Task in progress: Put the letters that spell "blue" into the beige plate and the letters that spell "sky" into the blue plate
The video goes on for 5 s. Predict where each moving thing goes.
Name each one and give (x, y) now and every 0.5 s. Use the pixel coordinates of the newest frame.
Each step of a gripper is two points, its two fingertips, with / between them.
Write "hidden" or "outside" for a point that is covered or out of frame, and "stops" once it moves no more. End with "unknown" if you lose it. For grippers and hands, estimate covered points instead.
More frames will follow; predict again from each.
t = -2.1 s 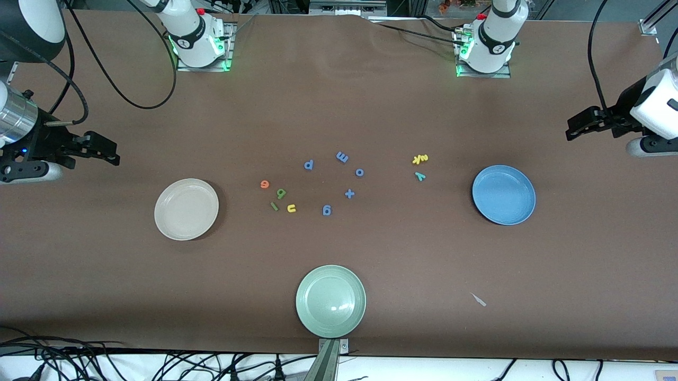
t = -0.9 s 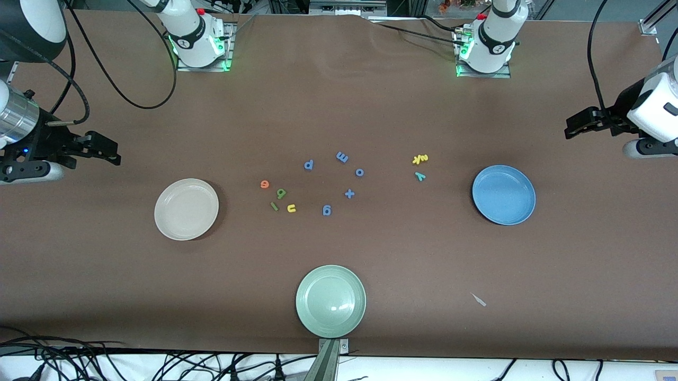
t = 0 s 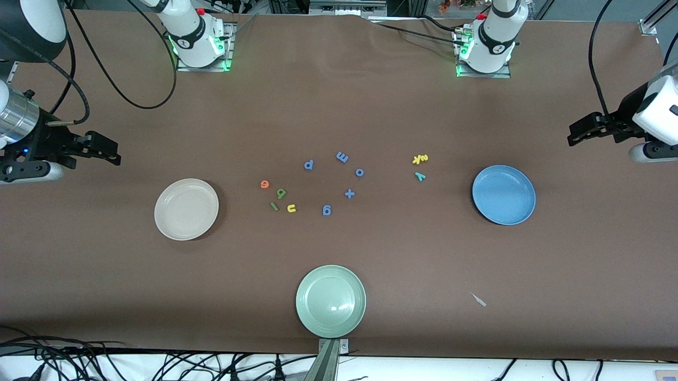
teal letter y: (420, 177) (420, 177) (420, 177) (420, 177) (420, 177) (420, 177) (420, 177) (420, 177) hidden hidden (441, 193)
robot's left gripper: (570, 141)/(612, 138) (532, 163)/(570, 160) (476, 168)/(507, 159) (441, 169)/(468, 158) (422, 170)/(444, 155) (415, 176)/(432, 161) (411, 179)/(424, 167) (414, 178)/(424, 169) (416, 179)/(424, 171) (420, 178)/(422, 175) (442, 191)/(445, 188)
robot's right gripper: (77, 165)/(118, 162) (77, 165)/(118, 162) (77, 165)/(118, 162) (77, 165)/(117, 162) (114, 178)/(150, 173) (190, 182)/(225, 181) (227, 185)/(256, 185) (243, 175)/(270, 176) (246, 183)/(272, 184) (252, 185)/(272, 186) (260, 186)/(269, 186)

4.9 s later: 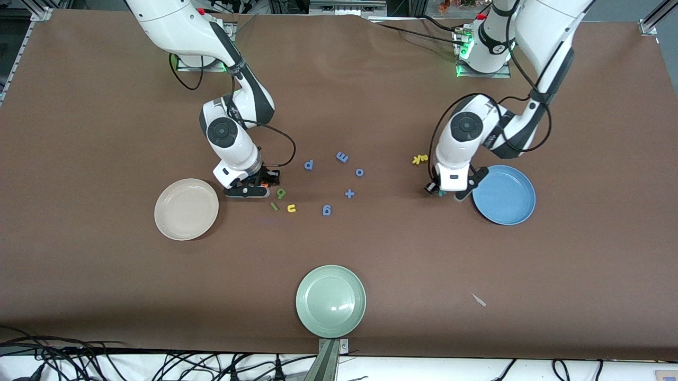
orange letter e: (265, 185) (240, 191) hidden hidden (204, 204) hidden (204, 204) stops
teal letter y: (441, 193) hidden hidden hidden (499, 195) stops
robot's left gripper: (437, 190)/(439, 187) (472, 192)/(475, 190) (494, 189)/(497, 187) (491, 191)/(503, 182) (453, 182)/(467, 169) (441, 175)/(449, 158) (435, 173)/(439, 154) (431, 171)/(433, 152) (426, 169)/(426, 151) stops
robot's right gripper: (260, 186)/(269, 186) (239, 189)/(249, 189) (182, 199)/(193, 197) (188, 198)/(200, 196) (207, 194)/(225, 194) (243, 194)/(261, 197) (262, 206)/(278, 209) (266, 205)/(283, 208) (266, 204)/(281, 207) (262, 208)/(272, 209) (264, 209)/(268, 209)

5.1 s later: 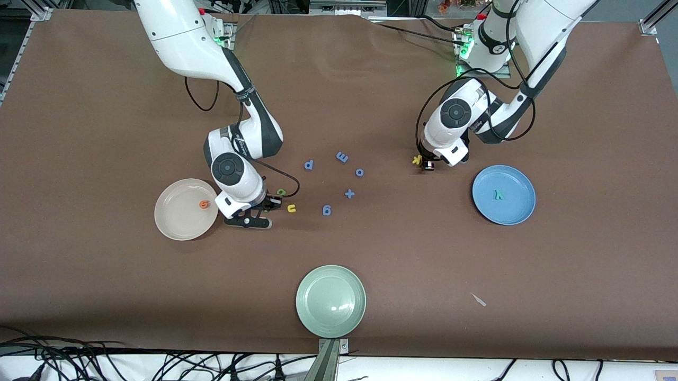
yellow letter s: (424, 158) (424, 158) (424, 158) (424, 158) hidden hidden hidden hidden (486, 182) hidden (486, 182)
robot's left gripper: (422, 166)/(422, 149) (423, 166)/(423, 150) (423, 166)/(422, 150) (422, 165)/(422, 150) (422, 161)/(422, 155) (433, 169)/(432, 163) (471, 183)/(471, 177) (491, 186)/(491, 179) (485, 186)/(487, 176) (460, 182)/(461, 171) (424, 164)/(428, 156)
robot's right gripper: (264, 209)/(267, 209) (219, 211)/(222, 211) (179, 204)/(182, 204) (188, 200)/(201, 199) (250, 189)/(263, 192) (270, 189)/(285, 195) (271, 190)/(286, 195) (275, 192)/(282, 194) (247, 197)/(255, 199) (197, 201)/(206, 201) (186, 199)/(197, 199)

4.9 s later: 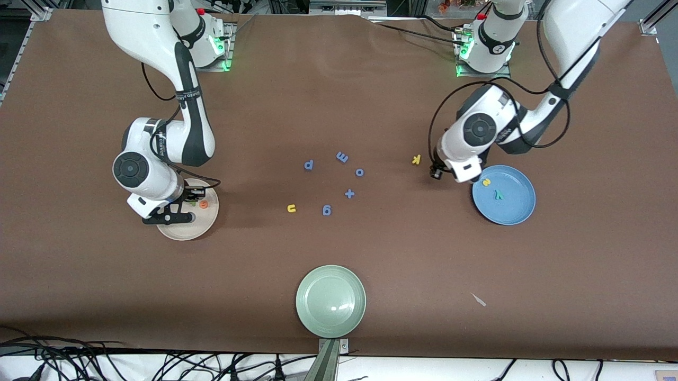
yellow letter u: (291, 208) (291, 208) hidden hidden hidden (291, 208) hidden hidden (189, 204) (191, 210) hidden
robot's left gripper: (433, 169)/(437, 159) (417, 161)/(425, 154) (420, 159)/(431, 155) (417, 156)/(429, 155) (413, 158)/(425, 158) (411, 160)/(422, 160) (412, 159)/(423, 159) (415, 159)/(421, 160) (433, 169)/(439, 168) (469, 176)/(475, 174) (508, 182)/(514, 180)
robot's right gripper: (187, 200)/(195, 199) (193, 199)/(208, 199) (253, 203)/(267, 206) (278, 211)/(295, 215) (282, 209)/(299, 213) (286, 209)/(296, 211) (265, 212)/(274, 213) (207, 207)/(217, 207) (176, 202)/(190, 200) (170, 209)/(188, 207) (168, 212)/(201, 210)

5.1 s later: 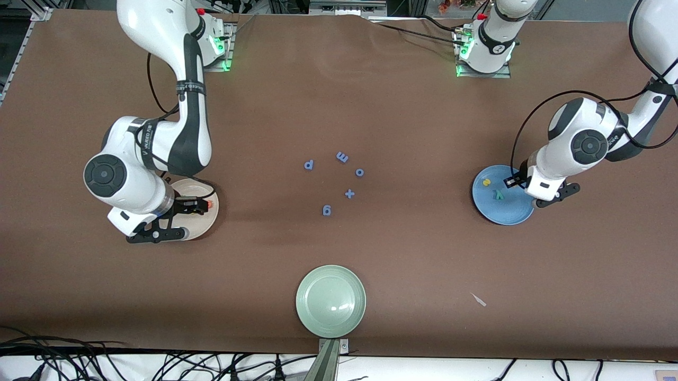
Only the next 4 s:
robot's left gripper: (510, 182)/(516, 179) (514, 183)/(522, 179) (506, 194)/(526, 181) (574, 218)/(596, 196) (628, 207)/(655, 190) (621, 178)/(657, 164) (605, 153)/(646, 142) (583, 141)/(625, 132) (584, 137)/(625, 129)
robot's right gripper: (168, 214)/(200, 211) (155, 221)/(191, 218) (150, 208)/(186, 208) (88, 157)/(128, 156) (75, 127)/(117, 125) (64, 128)/(107, 127) (57, 128)/(101, 128) (63, 130)/(106, 129) (64, 131)/(107, 130)

